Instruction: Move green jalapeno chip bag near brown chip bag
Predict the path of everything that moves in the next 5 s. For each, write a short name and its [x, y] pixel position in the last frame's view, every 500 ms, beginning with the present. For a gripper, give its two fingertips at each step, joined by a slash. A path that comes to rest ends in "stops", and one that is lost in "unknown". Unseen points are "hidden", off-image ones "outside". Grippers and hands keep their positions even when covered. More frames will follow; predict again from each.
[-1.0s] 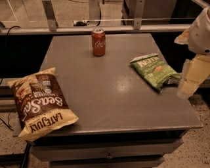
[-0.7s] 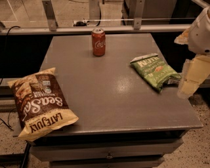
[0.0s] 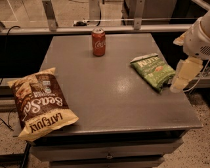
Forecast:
green jalapeno chip bag: [155, 71] [155, 71] [155, 71] [155, 71] [152, 68] [149, 64] [145, 60] [133, 61] [115, 69] [96, 81] [82, 89]
robot gripper: [174, 90]/[174, 42] [166, 86]/[174, 46] [161, 85]/[172, 53] [158, 84]/[169, 62] [157, 79]/[166, 64] [157, 72]/[163, 61] [157, 64]/[159, 59] [147, 65]/[150, 58] [130, 72]/[132, 65] [113, 83]/[115, 74] [99, 90]/[101, 81]

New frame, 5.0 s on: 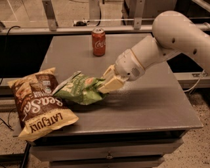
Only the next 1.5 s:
robot gripper: [99, 90]/[101, 81] [99, 90]/[100, 79] [98, 94]/[95, 76] [115, 94]/[108, 63]

